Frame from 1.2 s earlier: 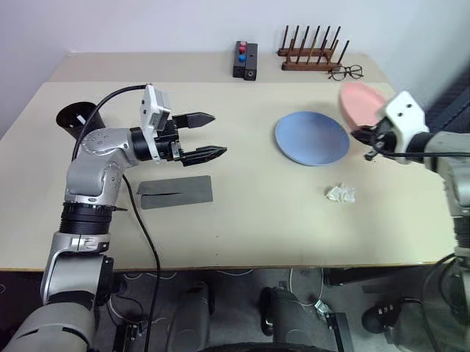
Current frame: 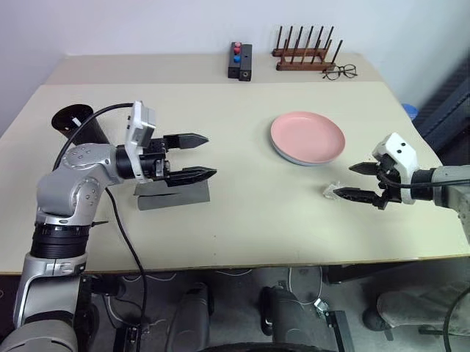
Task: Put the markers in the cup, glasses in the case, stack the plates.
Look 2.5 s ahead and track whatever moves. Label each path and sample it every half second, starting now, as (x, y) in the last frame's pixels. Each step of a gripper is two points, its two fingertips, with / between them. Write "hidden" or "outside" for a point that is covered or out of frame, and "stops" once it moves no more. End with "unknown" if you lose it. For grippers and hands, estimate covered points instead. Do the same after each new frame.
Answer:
crumpled white paper: (339, 192) (339, 192) (335, 114) (314, 146) stops
left gripper: (209, 140)/(217, 171) (208, 133)/(217, 164) (209, 125)/(222, 155) (202, 135)/(215, 164) (191, 155)/(202, 187) (173, 168)/(182, 202)
right gripper: (349, 168)/(333, 191) (333, 187)/(330, 191) (328, 109)/(324, 115) (322, 127)/(302, 150) (302, 152)/(297, 186) (303, 162)/(297, 197)

